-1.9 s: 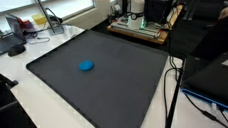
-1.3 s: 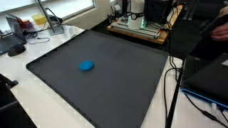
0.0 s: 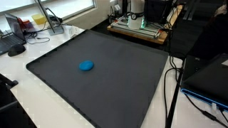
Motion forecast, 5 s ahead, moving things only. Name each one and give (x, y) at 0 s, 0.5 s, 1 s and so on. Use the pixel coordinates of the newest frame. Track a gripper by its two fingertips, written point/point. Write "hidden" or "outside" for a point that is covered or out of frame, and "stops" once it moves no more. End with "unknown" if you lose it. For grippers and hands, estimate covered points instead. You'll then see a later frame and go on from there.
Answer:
teal spoon with black handle: hidden hidden hidden hidden hidden hidden hidden hidden hidden (98, 4) (95, 9)

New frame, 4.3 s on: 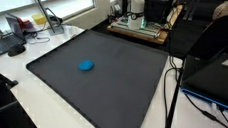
teal spoon with black handle: hidden (97, 6) (93, 14) (88, 22) (84, 35) (79, 48) (75, 58) (75, 64) (78, 67) (80, 69) (78, 67)
gripper: outside outside (80, 2)/(87, 1) (80, 0)/outside (81, 9)/(88, 9) (77, 32)/(83, 35) (70, 44)/(76, 50) (72, 53)/(77, 59) (78, 58)/(82, 65) (81, 62)/(85, 69) (77, 59)/(82, 66)

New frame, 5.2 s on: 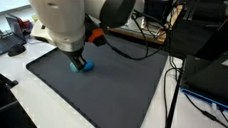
teal spoon with black handle: (76, 66) (74, 63) (72, 58) (72, 55) (72, 55) (71, 59) (71, 62) (73, 63) (74, 64) (73, 64) (70, 64)
gripper: (74, 56)/(79, 63) (69, 50)/(75, 56) (64, 44)/(70, 48) (62, 40)/(67, 42) (62, 40)/(65, 41) (62, 45)/(65, 45) (63, 51)/(65, 50) (67, 53)/(68, 52) stops

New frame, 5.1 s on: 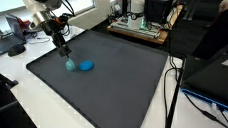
teal spoon with black handle: (70, 64) (73, 60) (76, 59) (79, 57) (81, 58) (84, 59) (85, 57) (86, 50) (88, 43) stops
gripper: (66, 53)/(67, 52) (70, 49)/(73, 47) (77, 46)/(81, 45) (79, 45)/(83, 45) (81, 45)/(86, 46) (84, 46)/(89, 48) (86, 47)/(91, 48) (85, 40)/(89, 41) (86, 29)/(91, 28) (85, 26)/(90, 26) (85, 29)/(90, 29)

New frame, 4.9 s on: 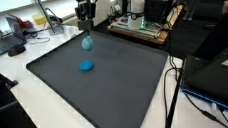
blue dough disc: (86, 65) (86, 65) (86, 65) (86, 65) (86, 66) (86, 64) (89, 61) (93, 58) (100, 54) (104, 51) (106, 50)
teal spoon with black handle: (87, 42) (86, 49) (81, 53) (81, 54) (85, 60) (86, 59) (88, 56) (92, 53) (98, 49) (102, 47) (103, 45)
gripper: (85, 28)/(90, 28) (84, 36)/(88, 37) (80, 39)/(85, 40) (81, 41)/(86, 42) (84, 48)/(89, 49) (84, 47)/(89, 48) (85, 44)/(89, 46) (88, 41)/(93, 42) (92, 39)/(97, 40) (96, 36)/(101, 37) (96, 35)/(101, 35)

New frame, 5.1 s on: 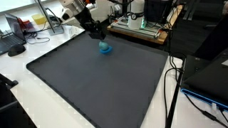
blue dough disc: (106, 49) (102, 51) (101, 56) (101, 62) stops
teal spoon with black handle: (103, 45) (100, 46) (94, 47) (88, 49) (87, 49) (88, 51) (90, 51) (93, 53) (97, 57) (96, 59) (95, 59)
gripper: (95, 35)/(100, 35) (91, 34)/(97, 35) (86, 35)/(92, 35) (80, 35)/(86, 36) (80, 33)/(86, 36) (84, 35)/(91, 38) (84, 35)/(91, 38) (91, 37)/(98, 42) (97, 44)/(104, 51) (98, 49)/(104, 56) (99, 52)/(104, 59)

